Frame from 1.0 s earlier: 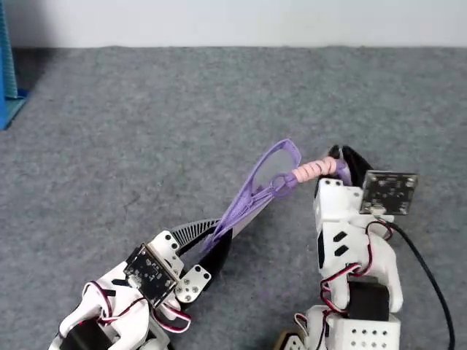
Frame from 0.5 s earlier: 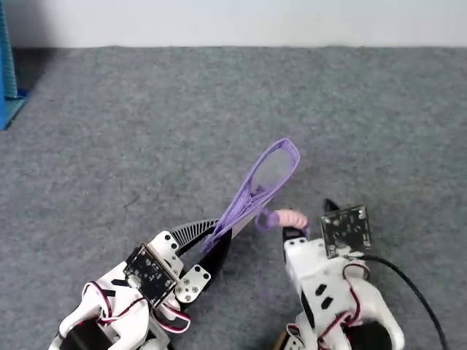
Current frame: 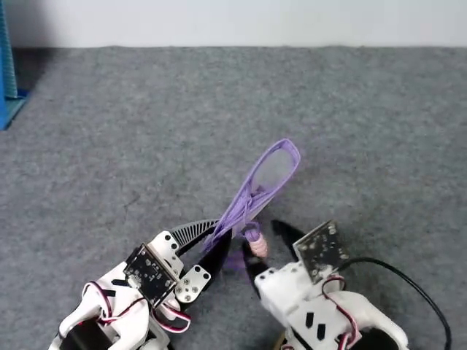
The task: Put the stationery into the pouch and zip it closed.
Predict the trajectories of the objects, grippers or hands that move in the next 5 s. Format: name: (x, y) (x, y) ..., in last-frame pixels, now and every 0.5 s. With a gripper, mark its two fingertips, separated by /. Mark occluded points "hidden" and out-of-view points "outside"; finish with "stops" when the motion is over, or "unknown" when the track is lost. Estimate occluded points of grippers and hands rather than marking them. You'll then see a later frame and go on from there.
purple mesh zipper pouch: (255, 192) (255, 192) (255, 191) (254, 191) (255, 194) (260, 202) (285, 208) (310, 214) (272, 203) (233, 192) (200, 189)
left gripper: (223, 220)/(232, 228) (223, 220)/(232, 228) (223, 220)/(232, 228) (223, 220)/(232, 227) (225, 220)/(234, 229) (228, 222)/(236, 232) (226, 222)/(231, 228) (224, 222)/(227, 225) (179, 201)/(198, 202) (134, 181)/(169, 179) (111, 171)/(145, 169)
right gripper: (244, 241)/(273, 221) (231, 246)/(258, 224) (241, 227)/(264, 211) (265, 198)/(282, 193) (301, 167)/(313, 165) (338, 152)/(347, 152) (372, 167)/(381, 167) (406, 182)/(416, 183) (345, 188)/(363, 183) (285, 195)/(310, 183) (255, 202)/(283, 188)

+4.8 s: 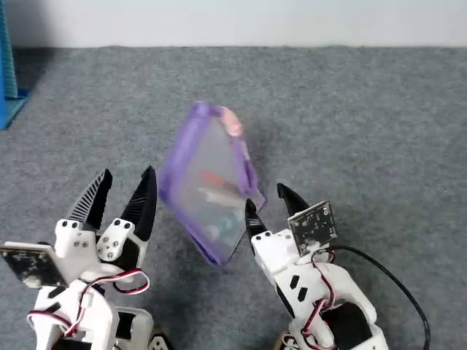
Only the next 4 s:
purple mesh zipper pouch: (210, 185) (185, 193) (170, 198) stops
left gripper: (107, 169)/(151, 166) (117, 175)/(136, 173) (128, 190)/(134, 191) (141, 220)/(146, 221) (143, 228)/(149, 229) (136, 224)/(142, 226) (137, 230)/(143, 231) stops
right gripper: (249, 199)/(279, 183) (265, 206)/(289, 196) (285, 215)/(299, 211) (301, 233)/(306, 231) (301, 253)/(306, 251) (301, 257)/(306, 254) stops

